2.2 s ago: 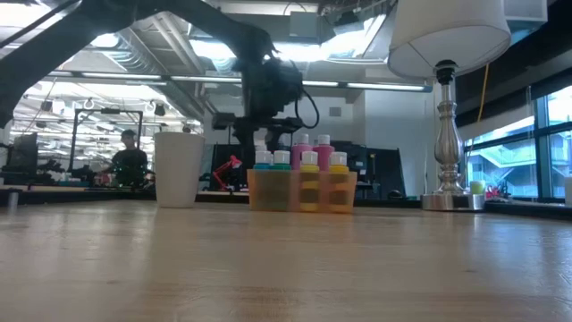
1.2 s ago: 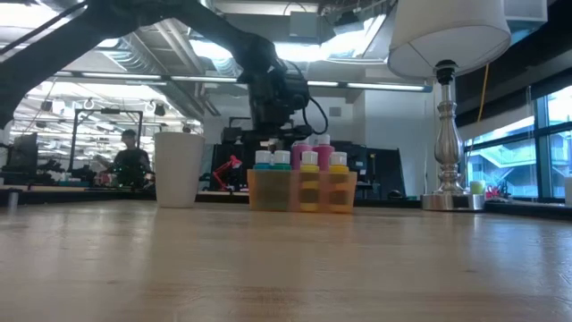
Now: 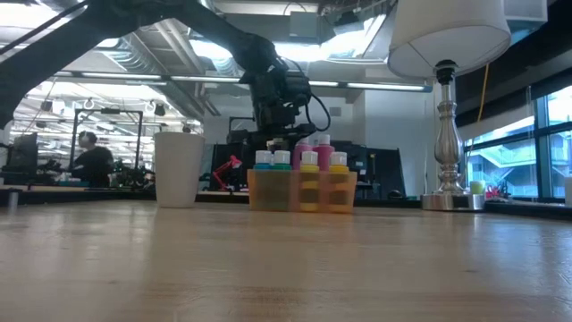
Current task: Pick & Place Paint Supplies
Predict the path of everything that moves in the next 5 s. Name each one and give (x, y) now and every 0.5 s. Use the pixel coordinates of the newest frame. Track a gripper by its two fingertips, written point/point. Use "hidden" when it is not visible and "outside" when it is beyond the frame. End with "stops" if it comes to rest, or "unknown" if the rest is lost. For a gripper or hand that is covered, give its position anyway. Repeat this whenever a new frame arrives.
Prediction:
robot's left gripper: (290, 170)/(274, 173) (290, 170)/(273, 173) (291, 170)/(273, 173) (298, 162)/(280, 166) (299, 144)/(280, 149) (278, 77)/(263, 77) outside outside outside outside outside

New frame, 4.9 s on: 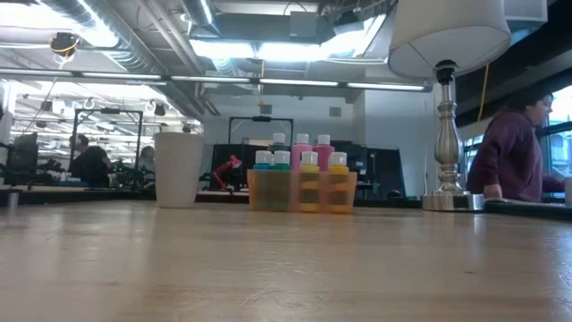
robot's left gripper: outside outside outside outside outside (114, 11)/(114, 11) (115, 18)/(115, 18) (123, 26)/(123, 26) (131, 38)/(131, 38) (132, 39)/(131, 39) (133, 49)/(133, 49)
robot's right gripper: outside outside outside outside (488, 8)/(488, 8) (480, 30)/(480, 30) (465, 64)/(465, 64) (456, 70)/(456, 70) (459, 79)/(459, 79) stops

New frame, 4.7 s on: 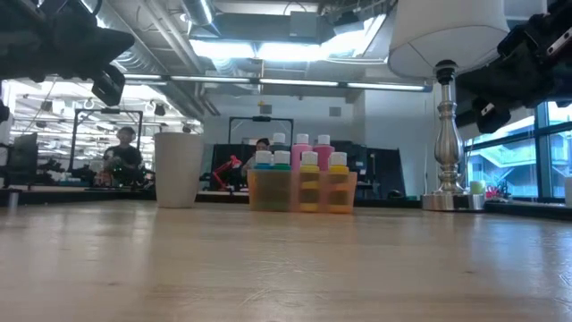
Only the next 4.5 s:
robot's left gripper: (131, 39)/(131, 38) (139, 53)/(139, 53) stops

